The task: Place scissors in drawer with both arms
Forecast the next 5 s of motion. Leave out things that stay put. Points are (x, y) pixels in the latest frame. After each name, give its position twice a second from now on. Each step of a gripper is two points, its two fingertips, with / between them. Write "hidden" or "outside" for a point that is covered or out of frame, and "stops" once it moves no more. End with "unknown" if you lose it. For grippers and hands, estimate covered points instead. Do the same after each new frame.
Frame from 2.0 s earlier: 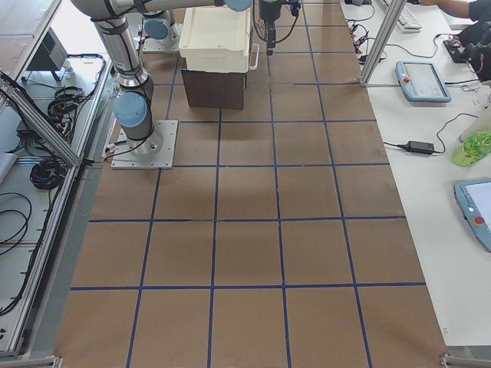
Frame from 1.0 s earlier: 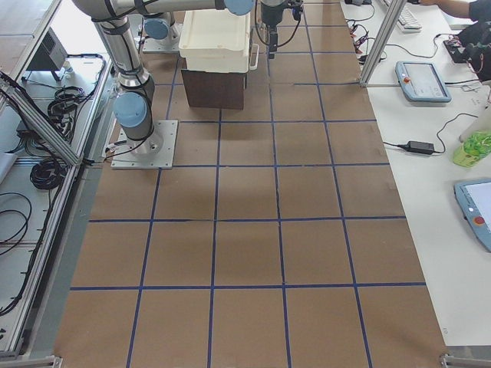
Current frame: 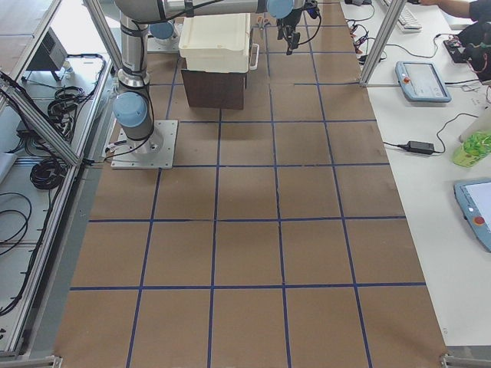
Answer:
robot's left gripper: outside outside outside/(249, 5) (264, 10)/(250, 14) (265, 16)/(251, 17) (266, 23)/(252, 23) (268, 26)/(253, 26) (269, 27)/(256, 27) (266, 28)/(258, 28) stops
robot's right gripper: (280, 41)/(288, 55) (276, 40)/(290, 53) (268, 46)/(283, 58) (258, 51)/(273, 64) (254, 54)/(269, 67) (253, 57)/(268, 70) (250, 60)/(265, 73) (249, 62)/(263, 74) (250, 62)/(265, 74) (252, 64)/(268, 75) (256, 62)/(272, 72)

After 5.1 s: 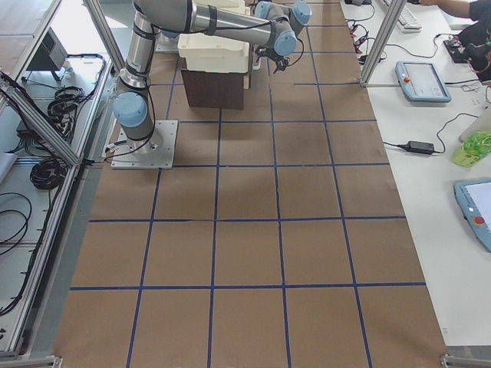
wooden drawer with white handle: (232, 62) (235, 62) (239, 62) (244, 63) (249, 63) (252, 63) (255, 63) (258, 63) (261, 64) (265, 64) (267, 64)
robot's left gripper: (267, 28)/(261, 27) (269, 24)/(264, 24) (271, 22)/(265, 22) (271, 19)/(266, 20) (272, 15)/(267, 15) (272, 11)/(266, 11) (273, 6)/(267, 6) (273, 5)/(267, 5) stops
robot's right gripper: (257, 62)/(273, 73) (260, 64)/(276, 74) (267, 63)/(283, 73) (272, 62)/(289, 71) (275, 63)/(291, 72) (278, 64)/(295, 73) (281, 65)/(298, 73) (285, 65)/(301, 73) (288, 65)/(304, 74) (291, 66)/(307, 74) (293, 66)/(310, 74)

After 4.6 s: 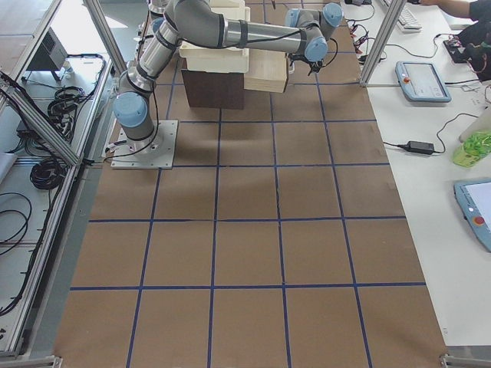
robot's left gripper: (275, 2)/(269, 2) (276, 3)/(270, 3) (276, 5)/(269, 6) (275, 12)/(269, 13) (275, 23)/(268, 23) (277, 36)/(270, 37) (275, 47)/(269, 47) (272, 55)/(265, 55) (272, 56)/(262, 56) (276, 39)/(261, 40) (275, 6)/(261, 9)
robot's right gripper: (291, 66)/(308, 74) (294, 66)/(310, 74) (295, 59)/(313, 67) (298, 53)/(317, 62) (288, 52)/(306, 63) (284, 50)/(302, 63) (285, 46)/(299, 61) (284, 48)/(297, 63) (280, 48)/(290, 63) (279, 49)/(288, 64) (280, 46)/(285, 62)

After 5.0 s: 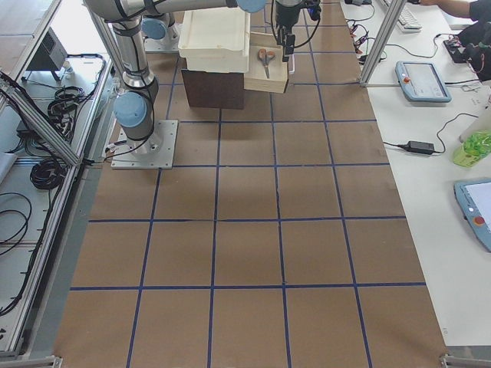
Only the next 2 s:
robot's left gripper: (275, 6)/(261, 9) outside outside outside outside

